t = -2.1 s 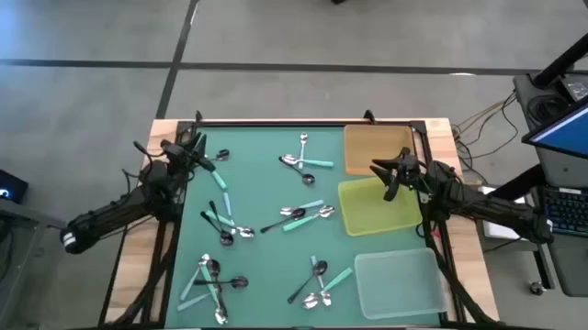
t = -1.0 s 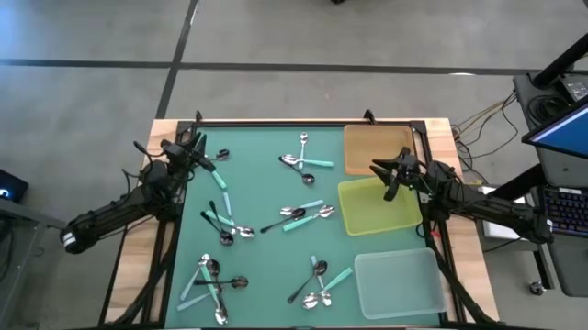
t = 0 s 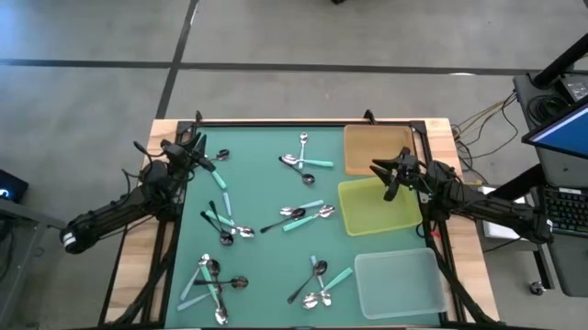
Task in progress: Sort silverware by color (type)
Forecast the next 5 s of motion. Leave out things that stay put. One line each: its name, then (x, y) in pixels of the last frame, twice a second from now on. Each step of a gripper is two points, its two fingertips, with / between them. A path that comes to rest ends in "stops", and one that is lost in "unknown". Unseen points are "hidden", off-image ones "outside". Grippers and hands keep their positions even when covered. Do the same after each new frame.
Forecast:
robot's right gripper: (368, 168)/(370, 164) (368, 168)/(370, 164) (368, 168)/(370, 164) (368, 168)/(370, 164) (369, 165)/(371, 161) (368, 165)/(371, 162) (360, 181)/(361, 178) (350, 204)/(349, 199) (344, 254)/(340, 249) (325, 281)/(321, 276) (310, 283)/(306, 278)

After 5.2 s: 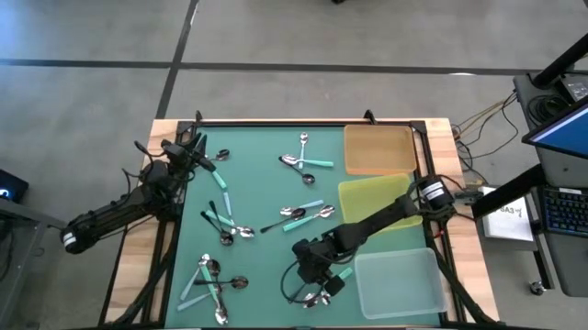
black spoon: (309, 280) (309, 280) (311, 263) (349, 201) hidden hidden hidden hidden (380, 208) stops
robot's right gripper: (309, 283)/(305, 278) (309, 277)/(307, 275) (313, 261)/(313, 260) (354, 201)/(354, 201) (383, 200)/(383, 199) (384, 205)/(386, 200) (354, 229)/(355, 223) (352, 269)/(350, 262) (343, 277)/(339, 270) (335, 284)/(331, 277) (334, 291)/(330, 284)

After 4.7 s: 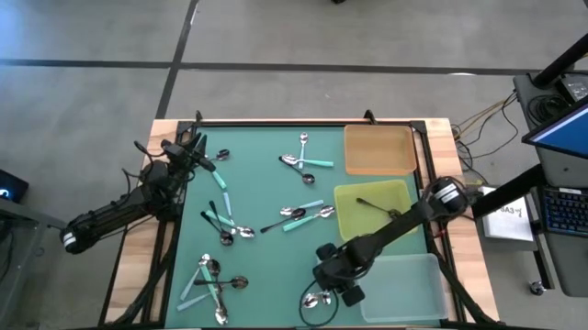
green-handled spoon: (328, 288) (329, 287) (328, 282) (361, 275) (390, 282) (394, 300) stops
robot's right gripper: (334, 288)/(330, 281) (332, 288)/(330, 283) (332, 284)/(331, 282) (372, 280)/(371, 278) (398, 285)/(398, 278) (371, 273)/(370, 259) (329, 239)/(330, 226) (316, 211)/(316, 200) (315, 206)/(315, 196) (313, 210)/(313, 204) (313, 208)/(313, 206)

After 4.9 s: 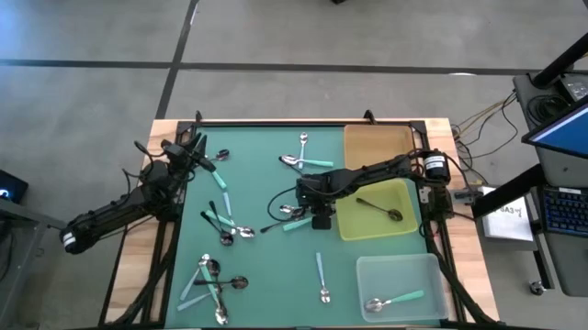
blue-handled spoon: (301, 207) (335, 172) (369, 137) (376, 149) (380, 157) stops
green-handled spoon: (310, 219) (310, 219) (310, 219) (310, 219) (310, 219) (310, 219) (310, 219) (310, 219) (311, 217) (326, 234) (376, 274)
black spoon: (285, 220) (285, 220) (285, 220) (285, 220) (285, 220) (285, 220) (285, 220) (285, 220) (277, 197) (269, 173) (269, 173)
robot's right gripper: (315, 210)/(315, 208) (324, 184)/(325, 182) (380, 145)/(381, 144) (391, 156)/(395, 151) (360, 182)/(365, 175) (326, 229)/(326, 219) (315, 227)/(314, 217) (315, 220)/(315, 212) (317, 216)/(317, 216) (336, 237)/(336, 237) (396, 283)/(396, 283)

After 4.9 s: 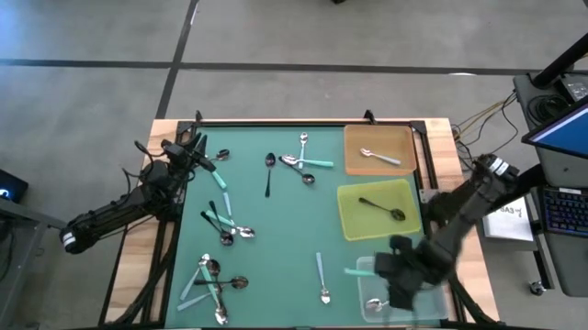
green-handled spoon: (374, 274) (383, 275) (392, 276) stops
blue-handled spoon: (322, 278) (322, 278) (322, 278) (322, 278) (322, 278) (324, 277) (329, 269) (335, 253) (352, 217) (388, 152) (378, 147)
robot's right gripper: (388, 278)/(388, 277) (413, 286)/(413, 285) (399, 287)/(403, 279) (346, 276)/(350, 272) (327, 283)/(332, 278) (320, 269)/(325, 264) (321, 265)/(325, 261) (319, 262)/(320, 260) (351, 202)/(352, 201) (382, 141)/(383, 140) (381, 136)/(386, 131)

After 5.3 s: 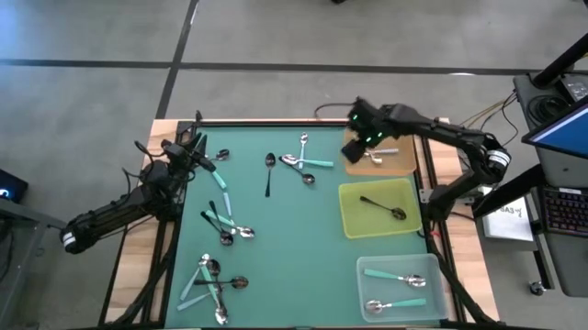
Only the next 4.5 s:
green-handled spoon: (308, 161) (308, 161) (308, 161) (307, 160) (312, 162) (329, 203) (370, 261) (386, 276) (393, 285) (398, 291)
robot's right gripper: (352, 149)/(357, 145) (319, 171)/(322, 164) (317, 165)/(320, 159) (319, 167)/(321, 162) (321, 161)/(322, 159) (338, 218)/(338, 215) (395, 275)/(396, 272) (402, 288)/(404, 283) (378, 273)/(382, 266) (320, 209)/(325, 204)

